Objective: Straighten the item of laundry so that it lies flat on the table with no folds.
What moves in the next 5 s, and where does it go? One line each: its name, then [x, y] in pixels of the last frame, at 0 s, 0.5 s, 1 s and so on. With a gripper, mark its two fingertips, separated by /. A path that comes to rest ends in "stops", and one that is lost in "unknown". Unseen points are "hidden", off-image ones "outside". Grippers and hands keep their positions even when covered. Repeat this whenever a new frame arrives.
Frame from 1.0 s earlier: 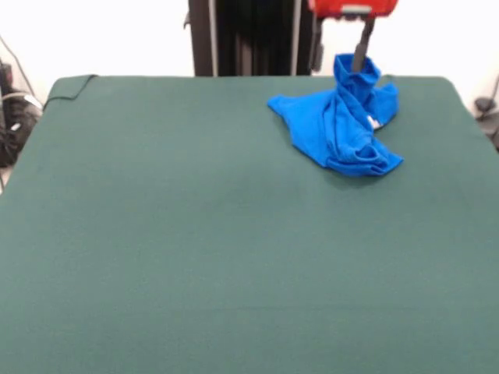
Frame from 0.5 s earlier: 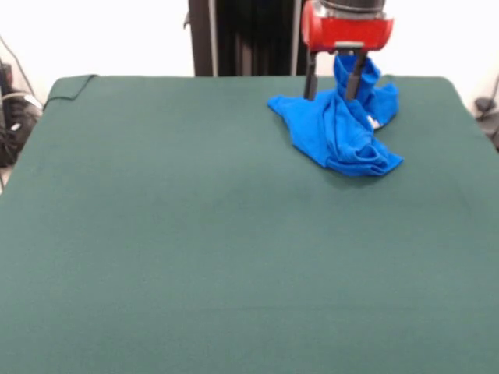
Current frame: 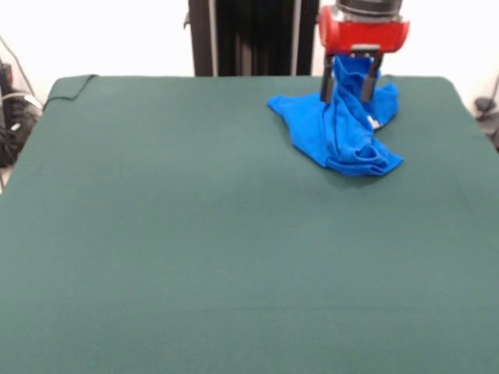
blue t-shirt: [342, 122] [342, 123] [339, 126] [335, 128] [331, 129] [301, 139] [265, 132] [228, 117] [207, 139] [194, 188] [265, 225]
gripper: [363, 100]/[333, 100] [370, 111]/[342, 111] [328, 132]/[315, 131] [307, 136]/[307, 136] [300, 136]/[300, 136] [276, 113]/[276, 113] [249, 83]/[249, 83] [221, 31]/[221, 31] [202, 114]/[202, 114] [194, 197]/[194, 197] [300, 210]/[300, 210]

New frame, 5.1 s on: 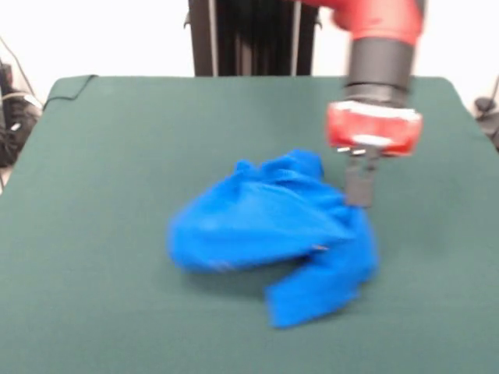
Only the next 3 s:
blue t-shirt: [284, 232] [328, 239] [315, 251] stops
gripper: [370, 204]/[370, 204] [417, 210]/[417, 210] [334, 237]/[334, 237] [362, 253]/[362, 253] [363, 270]/[363, 270] [368, 282]/[368, 282] [382, 257]/[378, 256]

